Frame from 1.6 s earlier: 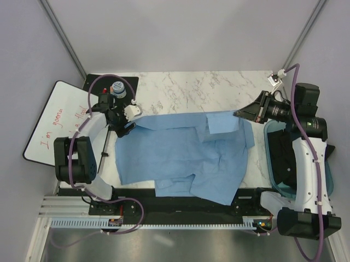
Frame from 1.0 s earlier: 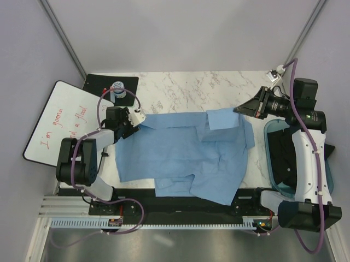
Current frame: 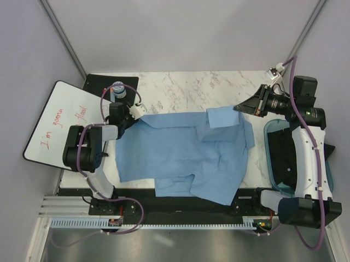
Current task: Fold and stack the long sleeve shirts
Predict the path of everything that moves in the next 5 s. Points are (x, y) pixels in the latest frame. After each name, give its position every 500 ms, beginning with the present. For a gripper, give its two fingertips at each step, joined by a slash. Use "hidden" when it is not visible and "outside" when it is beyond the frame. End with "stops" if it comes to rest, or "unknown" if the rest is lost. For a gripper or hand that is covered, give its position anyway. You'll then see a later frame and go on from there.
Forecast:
robot's left gripper: (122, 110)/(129, 119) (103, 103)/(111, 111) (134, 113)/(139, 122) (127, 128)/(129, 131) (128, 108)/(135, 116) (139, 115)/(147, 128) (168, 105)/(175, 127) (191, 121)/(193, 143) (133, 123)/(137, 131) (131, 124)/(132, 133) (129, 125)/(130, 126)
robot's right gripper: (235, 107)/(235, 107) (236, 104)/(236, 104) (236, 103)/(236, 103) (238, 96)/(238, 96) (237, 95)/(237, 95) (224, 111)/(224, 111) (220, 114)/(220, 114) (219, 116)/(219, 116) (227, 93)/(227, 93) (227, 87)/(227, 87) (228, 86)/(228, 86)

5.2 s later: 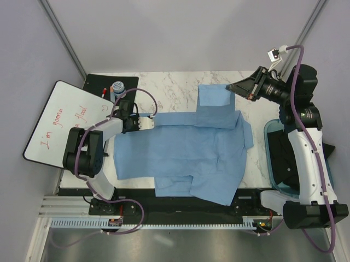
light blue long sleeve shirt: (185, 147) (185, 148) (184, 152) stops
robot's left gripper: (129, 125)/(129, 125) (127, 123)/(127, 123) (130, 113)/(135, 130) (191, 129)/(192, 149) (211, 141)/(209, 152) (212, 130)/(211, 137) (207, 145)/(207, 145) (196, 174)/(196, 174) (190, 166)/(190, 166) (159, 113)/(159, 113) (139, 130)/(139, 130)
robot's right gripper: (228, 86)/(228, 86) (230, 93)/(230, 93) (225, 108)/(225, 108) (220, 115)/(220, 115) (219, 123)/(219, 123) (219, 130)/(219, 130) (219, 132)/(220, 133) (227, 115)/(231, 113) (225, 118)/(227, 118) (223, 112)/(227, 112) (222, 119)/(226, 118)

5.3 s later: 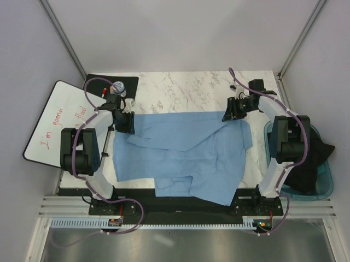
light blue long sleeve shirt: (184, 154) (184, 154) (185, 146) (186, 137) (186, 137) (186, 137) (186, 136) (186, 136) (185, 137) (185, 136) (186, 133)
robot's left gripper: (129, 132)/(134, 132) (129, 129)/(138, 133) (133, 129)/(139, 132) (133, 127)/(142, 135) (131, 155)/(138, 164) (129, 157)/(135, 166) (127, 155)/(132, 165) (126, 155)/(128, 164) (127, 160)/(127, 160) (128, 150)/(128, 150) (128, 129)/(128, 129)
robot's right gripper: (222, 121)/(227, 120) (219, 125)/(222, 123) (222, 122)/(225, 121) (226, 122)/(232, 117) (233, 179)/(233, 169) (231, 177)/(231, 177) (231, 170)/(231, 170) (231, 166)/(231, 166) (232, 164)/(232, 164) (234, 151)/(234, 151) (229, 124)/(229, 124)

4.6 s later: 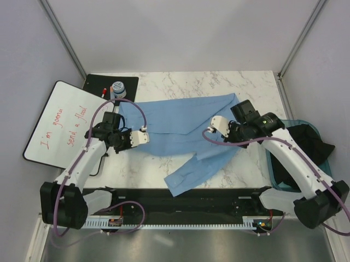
light blue long sleeve shirt: (185, 135) (187, 132) (188, 130) (187, 128) (186, 127) (186, 127) (186, 127) (188, 130) stops
robot's left gripper: (128, 146)/(128, 146) (128, 126)/(128, 126) (129, 121)/(129, 121) (128, 120)/(128, 120) (117, 117)/(127, 127) (111, 128)/(122, 136) (117, 136)/(121, 139) (119, 140)/(119, 140) (139, 124)/(144, 134) (206, 177)/(202, 190) (214, 177)/(211, 189)
robot's right gripper: (235, 143)/(235, 143) (228, 120)/(228, 120) (224, 109)/(224, 109) (223, 103)/(223, 103) (241, 118)/(247, 114) (236, 136)/(240, 133) (238, 138)/(238, 138) (242, 142)/(242, 142) (237, 131)/(240, 130) (232, 135)/(234, 135) (232, 131)/(235, 130)

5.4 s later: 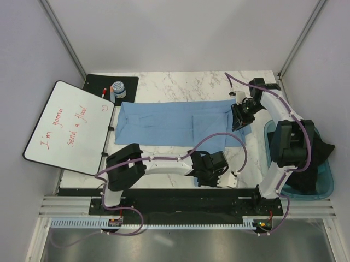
light blue long sleeve shirt: (188, 132) (188, 126) (187, 120) (184, 122) (183, 123) (183, 123) (183, 123) (183, 123) (183, 123) (183, 122) (182, 116)
robot's left gripper: (209, 184)/(209, 184) (199, 73)/(199, 73) (192, 62)/(192, 62) (186, 98)/(186, 98) (165, 120)/(165, 120) (151, 118)/(149, 122) (138, 112)/(136, 121) (144, 117)/(140, 127) (138, 126)/(138, 126) (134, 123)/(132, 126) (135, 105)/(137, 122)
robot's right gripper: (232, 130)/(235, 129) (238, 119)/(241, 119) (234, 123)/(237, 123) (229, 120)/(231, 120) (229, 124)/(231, 124) (229, 126)/(231, 126) (229, 126)/(231, 126) (223, 129)/(225, 129) (225, 133)/(228, 132) (225, 139)/(227, 138) (228, 108)/(229, 107)

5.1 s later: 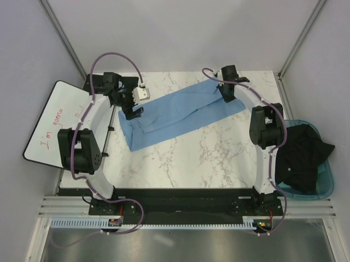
light blue long sleeve shirt: (181, 115) (181, 114) (186, 146) (183, 140) (184, 132) (185, 125) (185, 125) (185, 125) (186, 127) (187, 126) (187, 124)
robot's left gripper: (137, 100)/(141, 116) (146, 111)/(150, 126) (174, 152)/(178, 167) (147, 110)/(162, 122) (148, 128)/(159, 140) (154, 153)/(155, 168) (159, 162)/(154, 178) (166, 157)/(161, 171) (165, 173)/(165, 173) (161, 181)/(161, 181) (168, 147)/(168, 147)
robot's right gripper: (229, 101)/(230, 100) (229, 98)/(232, 97) (227, 114)/(229, 114) (206, 118)/(208, 118) (204, 93)/(206, 92) (200, 116)/(204, 111) (220, 172)/(218, 155) (210, 179)/(204, 166) (207, 175)/(207, 175) (207, 181)/(207, 181) (210, 152)/(210, 152)

